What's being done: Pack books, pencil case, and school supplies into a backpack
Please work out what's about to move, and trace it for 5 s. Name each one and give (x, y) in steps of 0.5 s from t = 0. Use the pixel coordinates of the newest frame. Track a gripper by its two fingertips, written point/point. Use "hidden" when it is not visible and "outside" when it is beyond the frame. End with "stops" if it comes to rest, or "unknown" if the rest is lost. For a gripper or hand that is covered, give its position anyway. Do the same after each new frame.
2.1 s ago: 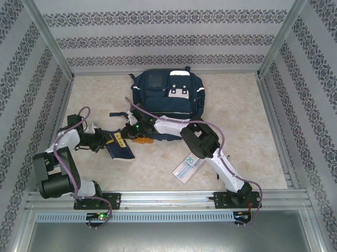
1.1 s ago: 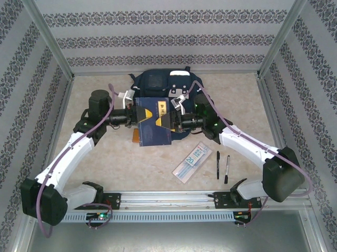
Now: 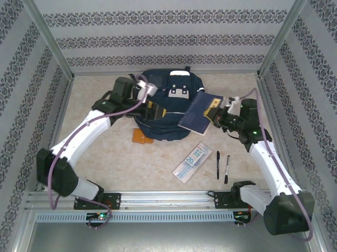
dark blue book with yellow label: (201, 113) (209, 121) (212, 128) (206, 133) (207, 134) (209, 135) (204, 135) (193, 128) (183, 116) stops
navy backpack: (168, 104) (168, 101) (168, 100) (168, 100) (168, 100) (167, 98) (167, 98) (173, 102) (183, 111) stops
left gripper: (166, 110)/(163, 116) (168, 116)/(165, 120) (171, 120)/(167, 122) (176, 118)/(170, 121) (183, 120)/(177, 124) (183, 118)/(179, 121) (183, 112)/(181, 113) (192, 96)/(190, 98) (199, 102)/(197, 104) stops
right gripper: (204, 114)/(206, 117) (212, 122)/(214, 125) (214, 129)/(217, 131) (210, 133)/(212, 135) (211, 135)/(213, 137) (212, 135)/(214, 137) (207, 135)/(209, 138) (198, 127)/(200, 129) (187, 116)/(189, 119) (187, 114)/(189, 119) (183, 128)/(184, 134)

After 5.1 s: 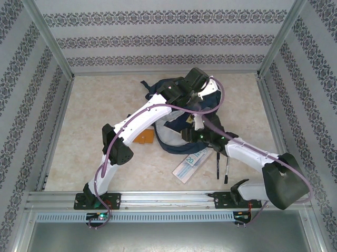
dark blue book with yellow label: (183, 117) (183, 117) (184, 112) (185, 108) (184, 106) hidden hidden hidden hidden hidden hidden
navy backpack: (184, 114) (184, 114) (184, 114) (184, 113) (183, 112) (180, 108) (180, 110) (184, 113) (187, 116) stops
left gripper: (199, 103)/(197, 105) (199, 103)/(197, 105) (199, 103)/(197, 105) (199, 104)/(197, 105) (199, 104)/(197, 106) (199, 104)/(196, 106) (199, 104)/(196, 106) (200, 106)/(198, 108) (202, 108)/(200, 109) (187, 111)/(184, 115) (168, 114)/(164, 121)
right gripper: (182, 131)/(183, 138) (180, 138)/(182, 144) (187, 131)/(189, 137) (191, 126)/(193, 130) (182, 125)/(184, 128) (180, 115)/(182, 119) (181, 114)/(183, 118) (197, 121)/(197, 125) (212, 127)/(210, 131) (214, 126)/(213, 131) (213, 123)/(212, 129)

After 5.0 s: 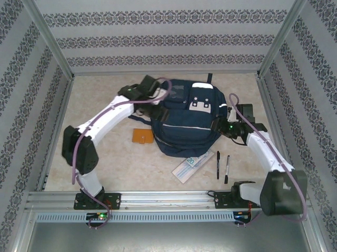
navy backpack: (188, 117) (183, 114) (174, 105) stops
orange leather wallet: (143, 136) (140, 137) (133, 141) (135, 145) (136, 149) (137, 152) stops
left gripper: (168, 114)/(164, 121) (149, 125)/(148, 131) (142, 135)/(141, 141) (140, 142)/(134, 149) (138, 148)/(128, 156) (137, 153)/(122, 162) (138, 153)/(123, 161) (139, 153)/(123, 159) (135, 140)/(123, 147) (130, 125)/(122, 132) (130, 112)/(127, 119)
right gripper: (213, 123)/(212, 129) (201, 120)/(200, 125) (195, 111)/(194, 115) (176, 122)/(176, 127) (157, 133)/(157, 140) (141, 142)/(142, 149) (140, 141)/(141, 148) (139, 140)/(140, 147) (139, 136)/(141, 143) (139, 131)/(143, 138) (143, 127)/(148, 135)

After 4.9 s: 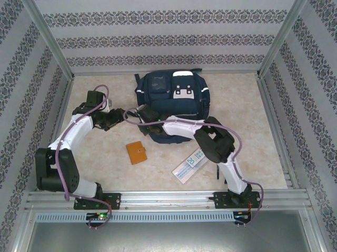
navy backpack: (173, 105) (180, 107) (182, 108) (174, 106) (165, 105) (156, 103) (158, 106) (160, 107) (158, 106) stops
left gripper: (125, 112)/(122, 120) (150, 112)/(148, 116) (151, 116)/(150, 119) (150, 119)/(148, 122) (150, 122)/(147, 124) (149, 124)/(146, 127) (150, 124)/(148, 127) (153, 126)/(150, 129) (153, 125)/(150, 128) (152, 125)/(149, 128) (148, 127)/(146, 130)
right gripper: (139, 127)/(144, 134) (161, 131)/(167, 141) (172, 134)/(177, 142) (174, 130)/(178, 139) (175, 126)/(178, 134) (175, 122)/(179, 129) (169, 128)/(171, 135) (157, 126)/(159, 134) (158, 123)/(160, 132) (168, 124)/(169, 131) (188, 130)/(188, 135)

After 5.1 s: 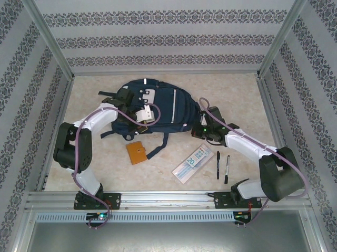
navy backpack: (156, 107) (154, 101) (154, 101) (154, 101) (154, 101) (151, 100) stops
left gripper: (147, 128)/(145, 130) (144, 125)/(141, 128) (162, 136)/(160, 138) (163, 132)/(161, 134) (161, 130)/(159, 133) (155, 126)/(153, 129) (149, 122)/(147, 125) (150, 125)/(148, 128) stops
right gripper: (192, 131)/(192, 135) (184, 136)/(185, 141) (181, 131)/(181, 137) (176, 129)/(177, 134) (176, 130)/(177, 136) (183, 132)/(183, 137) (189, 133)/(189, 138) (177, 129)/(177, 134) (165, 126)/(165, 131) (164, 126)/(165, 132) (175, 125)/(177, 131)

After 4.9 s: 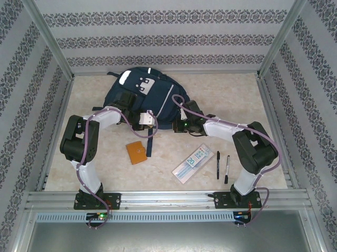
navy backpack: (148, 99) (151, 101) (160, 98) (164, 103) (164, 104) (164, 103) (164, 101) (165, 101) (165, 102) (166, 101) (168, 103)
left gripper: (152, 126)/(150, 128) (151, 126)/(148, 128) (149, 120)/(147, 123) (154, 135)/(152, 138) (158, 137)/(155, 140) (155, 134)/(152, 136) (154, 131)/(152, 133) (157, 133)/(155, 135) (160, 135)/(157, 137) (146, 131)/(143, 133) (152, 132)/(150, 135)
right gripper: (173, 125)/(174, 131) (183, 127)/(186, 134) (174, 131)/(179, 139) (169, 135)/(175, 144) (173, 136)/(178, 144) (183, 132)/(187, 139) (185, 128)/(189, 136) (186, 127)/(189, 134) (186, 125)/(189, 133) (193, 123)/(194, 130) (175, 132)/(179, 139)

